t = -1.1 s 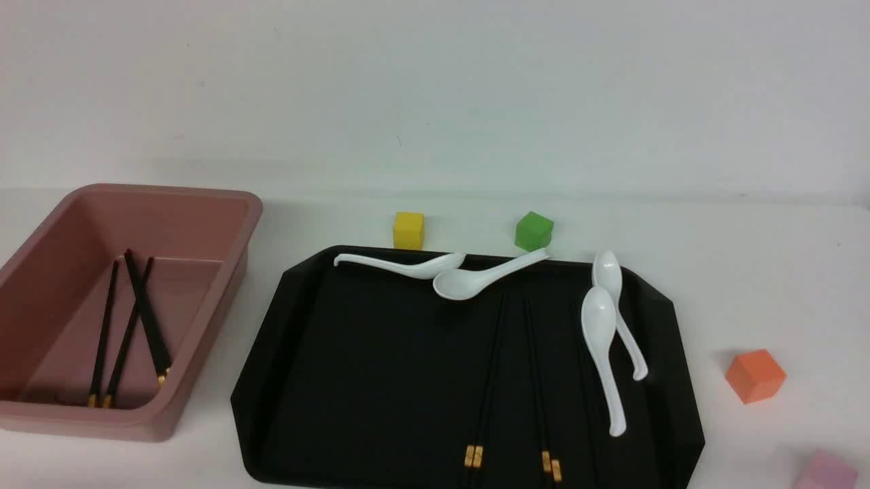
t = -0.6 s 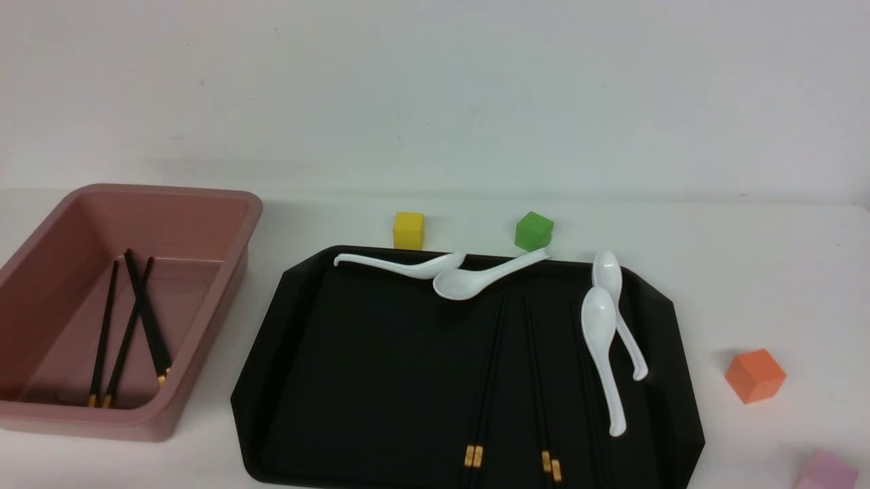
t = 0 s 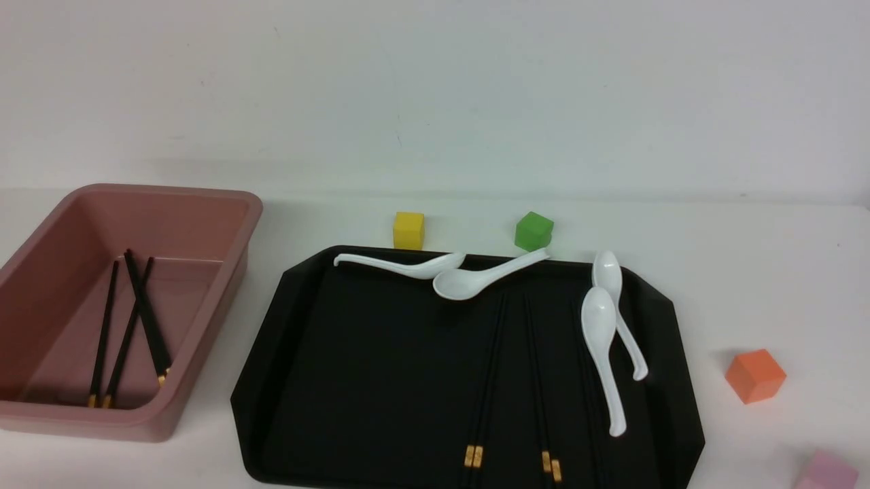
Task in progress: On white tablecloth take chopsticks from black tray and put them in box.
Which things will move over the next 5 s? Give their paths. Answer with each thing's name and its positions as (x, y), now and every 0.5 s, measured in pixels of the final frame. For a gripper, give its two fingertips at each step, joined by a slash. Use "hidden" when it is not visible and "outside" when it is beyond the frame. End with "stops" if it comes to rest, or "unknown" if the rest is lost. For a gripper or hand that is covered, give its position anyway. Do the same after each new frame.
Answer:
pair of black chopsticks with gold bands: (487, 390) (487, 390) (487, 390) (487, 390) (487, 390) (487, 390) (487, 390) (487, 390) (442, 378) (309, 345) (176, 311)
robot's left gripper: outside outside outside outside outside (294, 459)/(294, 459) (445, 429)/(469, 432) (458, 434)/(495, 439) (468, 443)/(486, 446) (488, 351)/(504, 352) (282, 270)/(299, 270)

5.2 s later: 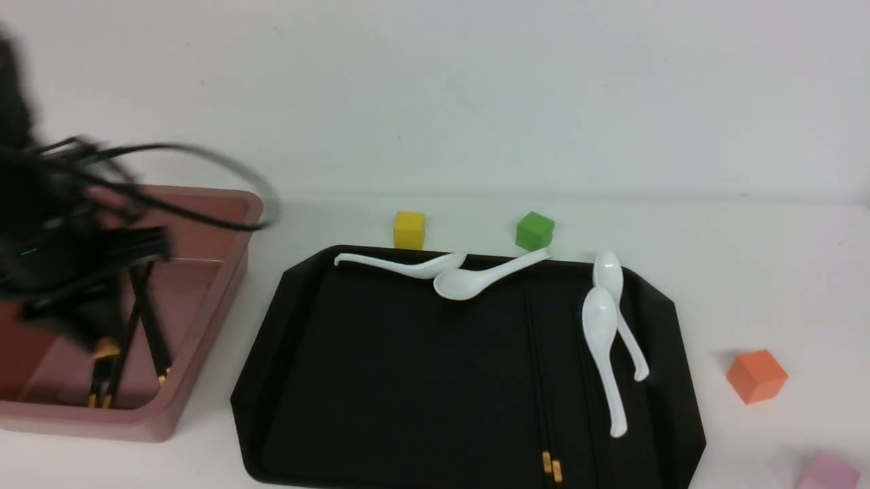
pair of black chopsticks with gold bands: (114, 295) (108, 316) (102, 337) stops
robot's left gripper: (110, 341)/(128, 336) (84, 343)/(101, 337) (72, 355)/(106, 344) (37, 284)/(37, 284) (26, 392)/(26, 392) (32, 444)/(32, 444) (32, 471)/(32, 471) outside outside stops

